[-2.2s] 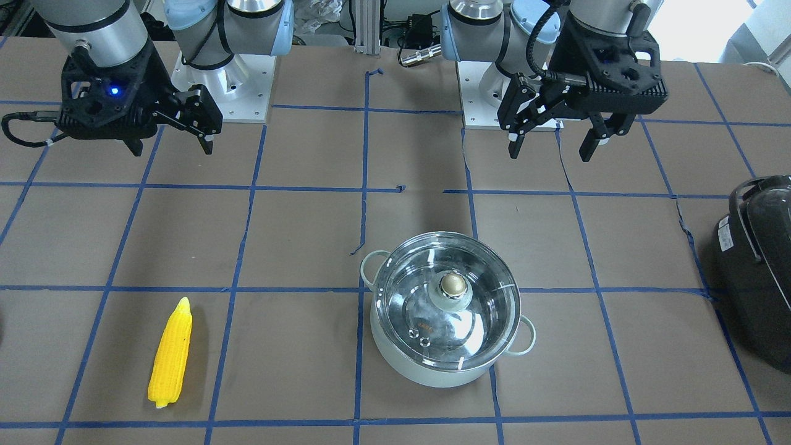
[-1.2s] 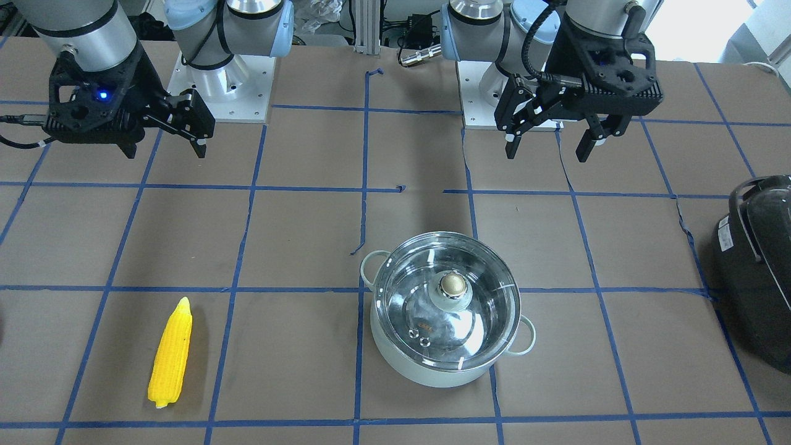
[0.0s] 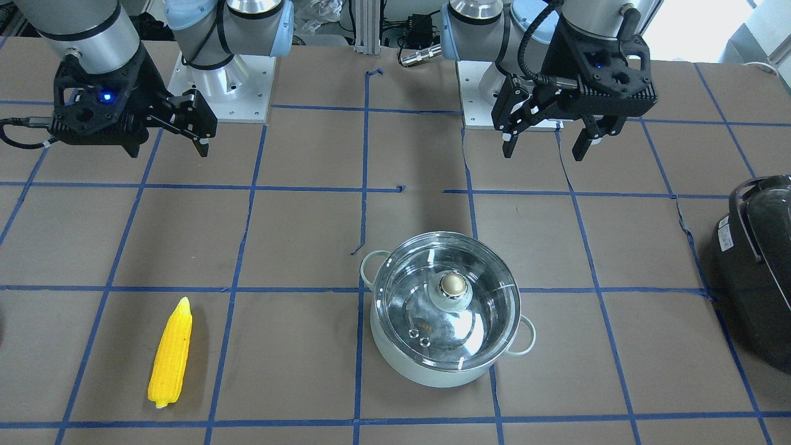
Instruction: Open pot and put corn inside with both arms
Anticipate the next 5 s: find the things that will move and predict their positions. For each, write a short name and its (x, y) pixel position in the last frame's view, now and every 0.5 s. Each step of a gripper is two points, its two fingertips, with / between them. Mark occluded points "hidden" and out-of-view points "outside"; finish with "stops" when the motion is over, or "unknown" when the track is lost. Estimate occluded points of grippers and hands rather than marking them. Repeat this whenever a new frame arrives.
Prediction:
yellow corn cob: (171, 354) (171, 354) (171, 354) (171, 354) (171, 354) (171, 354) (171, 354) (171, 354) (178, 355) (187, 358) (196, 360)
glass pot lid: (447, 298) (447, 298) (447, 298) (447, 298) (447, 298) (447, 298) (451, 297) (455, 297) (495, 301) (544, 307) (593, 313)
robot's left gripper: (573, 158)/(509, 154) (557, 180)/(497, 176) (508, 245)/(450, 241) (485, 281)/(432, 278) (473, 291)/(421, 289) (470, 294)/(421, 291) (459, 295)/(430, 294) (470, 291)/(440, 290) (538, 279)/(508, 281) (613, 283)/(584, 284) (626, 306)/(600, 306)
robot's right gripper: (204, 153)/(141, 154) (205, 154)/(141, 154) (204, 156)/(140, 156) (202, 165)/(138, 165) (179, 212)/(116, 212) (171, 280)/(112, 280) (182, 330)/(126, 332) (193, 335)/(142, 337) (198, 338)/(152, 340) (187, 341)/(166, 341) (198, 348)/(175, 347)

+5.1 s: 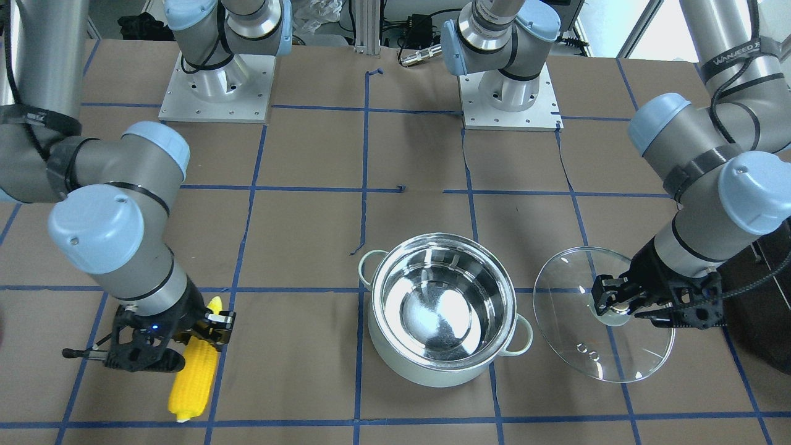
yellow corn cob: (198, 361) (294, 334) (390, 307) (436, 298) (434, 305) (433, 312) (441, 313) stops
robot's left gripper: (623, 310)/(597, 310) (629, 319)/(605, 320) (629, 329)/(605, 329) (622, 325)/(599, 326) (627, 314)/(605, 315) (633, 308)/(595, 311) (631, 297)/(587, 300) (620, 276)/(570, 277) (579, 229)/(524, 229) (550, 176)/(491, 172) (564, 154)/(502, 151)
robot's right gripper: (221, 345)/(198, 344) (347, 301)/(327, 299) (426, 278)/(407, 276) (448, 272)/(430, 271) (445, 278)/(426, 277) (459, 276)/(411, 271) (437, 266)/(381, 258) (351, 243)/(292, 230) (262, 197)/(200, 189) (227, 196)/(162, 190) (220, 172)/(154, 166)

